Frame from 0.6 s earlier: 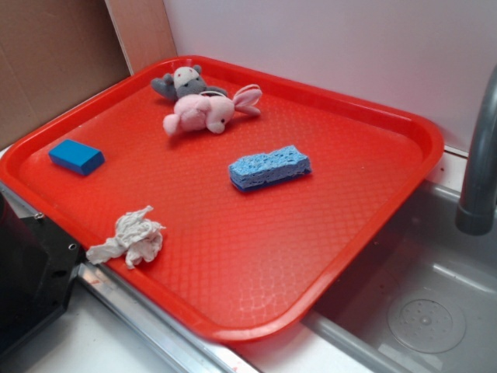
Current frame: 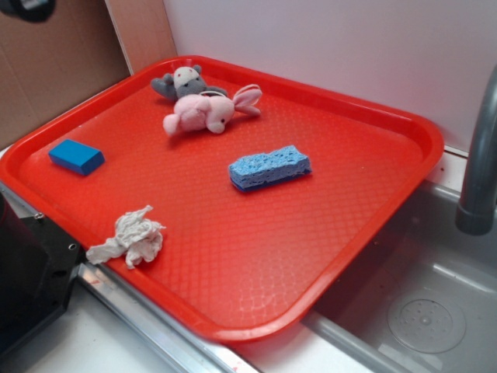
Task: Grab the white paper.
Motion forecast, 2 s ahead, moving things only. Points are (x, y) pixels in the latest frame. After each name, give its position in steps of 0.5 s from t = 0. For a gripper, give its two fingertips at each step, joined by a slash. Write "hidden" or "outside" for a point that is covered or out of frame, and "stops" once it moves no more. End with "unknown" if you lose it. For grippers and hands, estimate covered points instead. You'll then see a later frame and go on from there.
crumpled white paper: (130, 240) (130, 240) (130, 240) (125, 238) (120, 235)
robot's right gripper: outside/(38, 13) (61, 86)/(110, 102) (105, 170)/(150, 189) (121, 227)/(163, 251) (132, 244)/(163, 262)

